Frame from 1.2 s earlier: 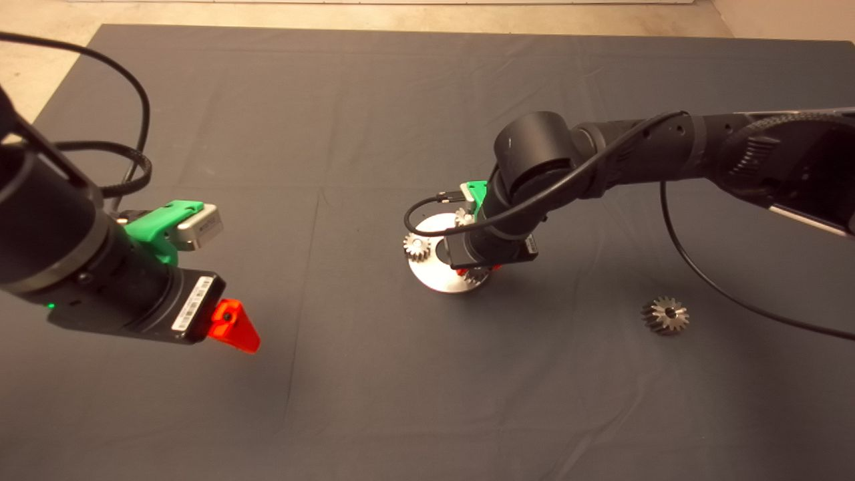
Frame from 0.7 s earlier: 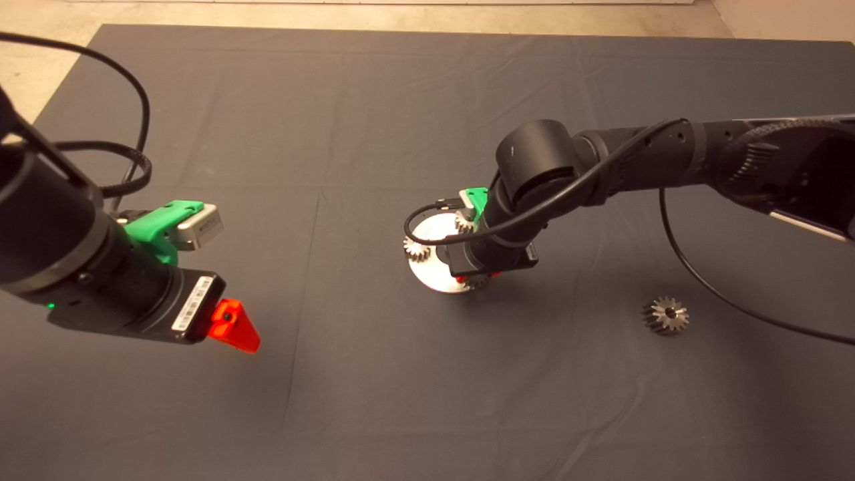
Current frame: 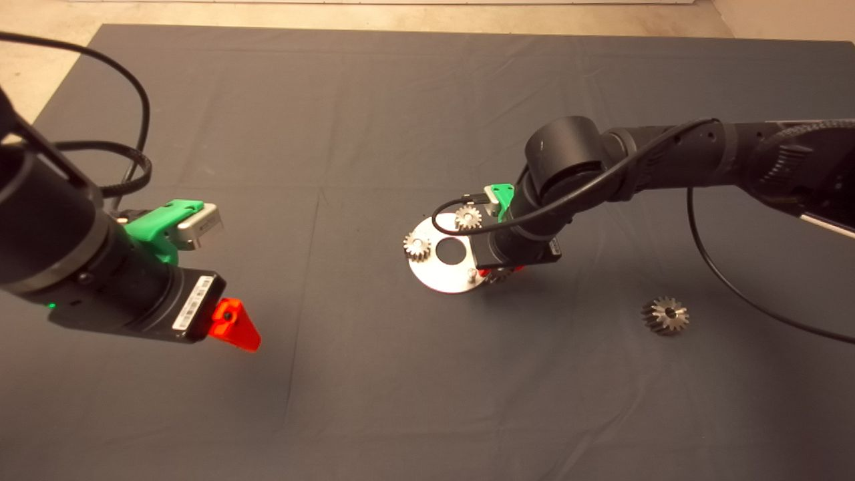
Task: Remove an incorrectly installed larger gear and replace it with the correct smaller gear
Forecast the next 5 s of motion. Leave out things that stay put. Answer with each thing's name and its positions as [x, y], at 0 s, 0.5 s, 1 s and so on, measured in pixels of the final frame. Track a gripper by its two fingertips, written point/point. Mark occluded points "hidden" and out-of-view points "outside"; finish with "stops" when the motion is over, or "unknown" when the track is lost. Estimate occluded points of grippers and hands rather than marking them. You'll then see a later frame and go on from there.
small silver gear: [500, 273] [500, 259] [500, 244] [497, 254] [483, 269] [486, 269] [481, 275] stops
left gripper: [256, 350]/[152, 330] [265, 347]/[163, 325] [274, 345]/[174, 319] [277, 326]/[180, 306] [271, 318]/[171, 309] [270, 302]/[170, 297] [270, 302]/[170, 297] [270, 302]/[170, 296] [272, 298]/[173, 293] stops
right gripper: [484, 275]/[516, 270] [484, 262]/[516, 257] [485, 249]/[517, 243] [482, 256]/[515, 251] [468, 271]/[500, 266] [471, 273]/[503, 266] [465, 279]/[498, 273] stops

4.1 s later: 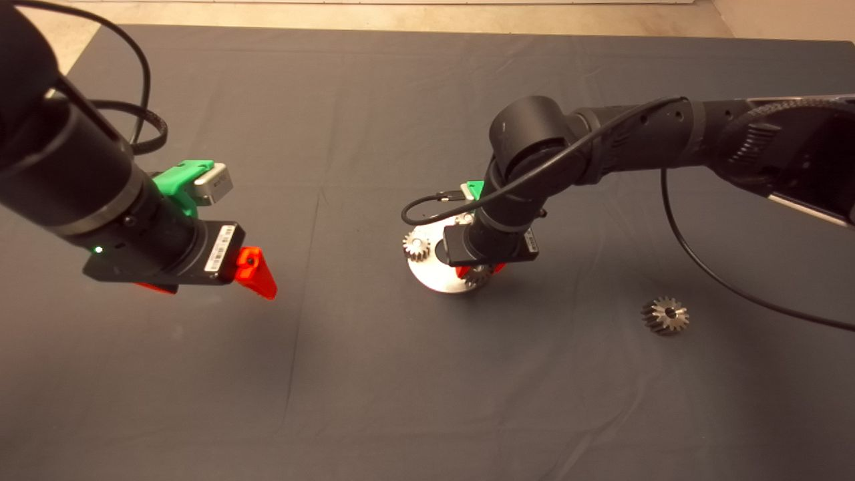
left gripper: [272, 297]/[174, 293] [272, 295]/[174, 290] [272, 293]/[175, 287] [272, 291]/[175, 285] [273, 289]/[176, 284] [274, 286]/[176, 282] [273, 282]/[175, 277] [272, 279]/[175, 275] [272, 279]/[174, 275] [270, 277]/[174, 272] [270, 272]/[175, 267]
right gripper: [462, 277]/[496, 273] [462, 279]/[496, 275] [461, 282]/[496, 278] [461, 282]/[495, 278] [461, 278]/[494, 273] [459, 275]/[493, 270] [453, 278]/[487, 272] [450, 279]/[484, 274] [450, 279]/[484, 274] [448, 279]/[483, 274] [444, 276]/[486, 271]

